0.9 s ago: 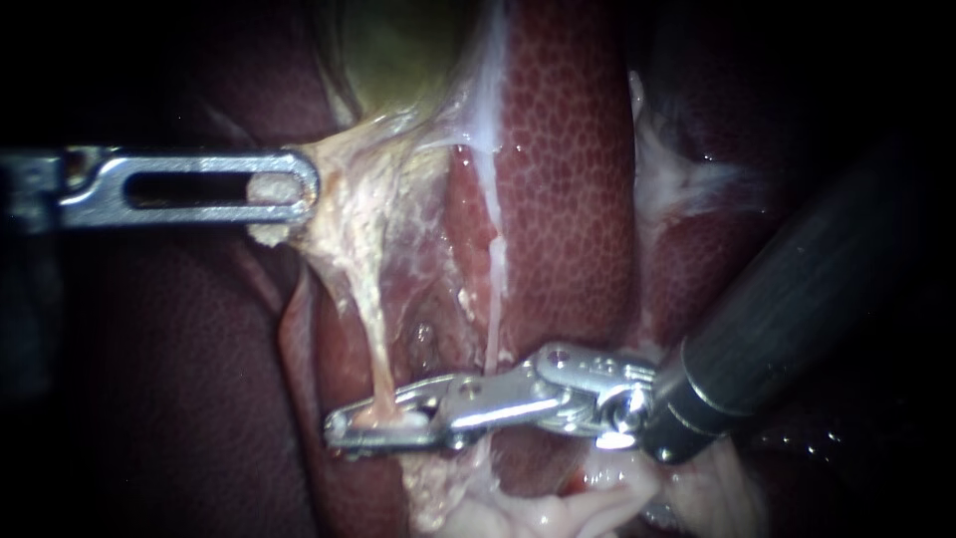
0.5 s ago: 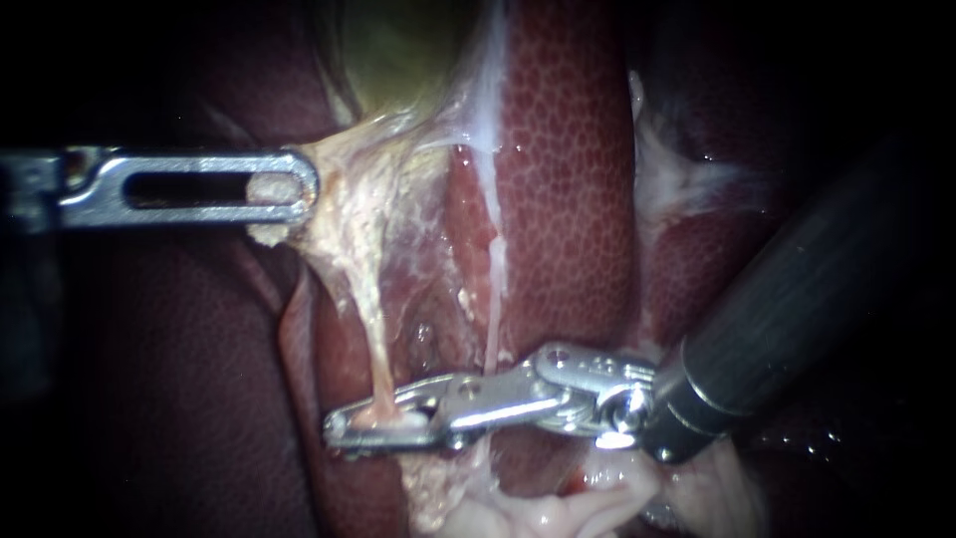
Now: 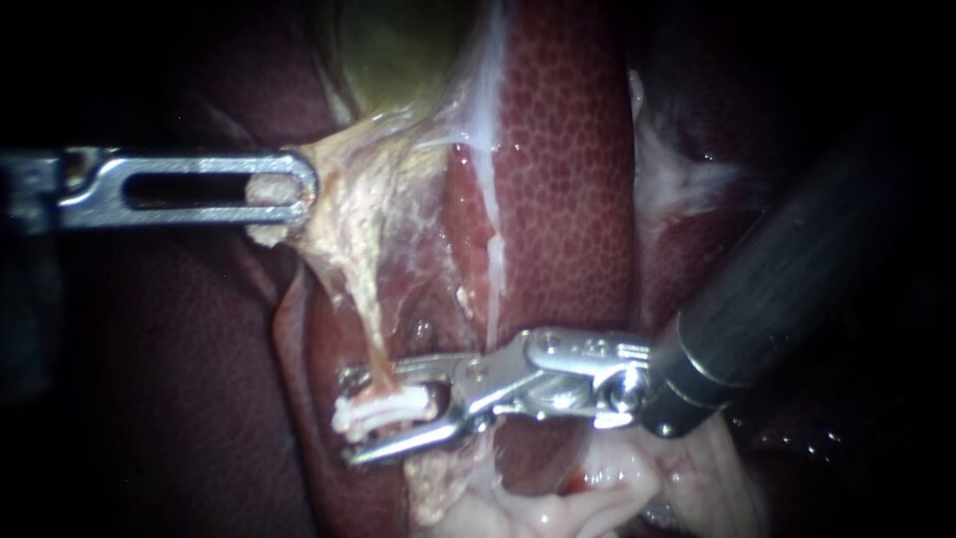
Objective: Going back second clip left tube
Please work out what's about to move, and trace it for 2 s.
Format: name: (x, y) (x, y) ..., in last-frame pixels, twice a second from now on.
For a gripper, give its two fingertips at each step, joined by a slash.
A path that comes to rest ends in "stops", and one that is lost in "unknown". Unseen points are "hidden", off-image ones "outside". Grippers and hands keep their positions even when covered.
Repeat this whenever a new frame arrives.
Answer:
white surgical clip: (382, 409) (384, 414) (388, 414) (404, 411) (424, 408)
gallbladder with yellowish duct: (376, 167) (375, 169) (375, 169) (387, 168) (403, 168)
left gripper: (317, 187)/(312, 199) (312, 188)/(308, 200) (313, 188)/(309, 200) (358, 200)/(353, 212) (413, 214)/(408, 226)
right gripper: (341, 380)/(348, 457) (408, 333)/(424, 423) (536, 267)/(549, 361) (564, 256)/(576, 352) (567, 259)/(580, 357)

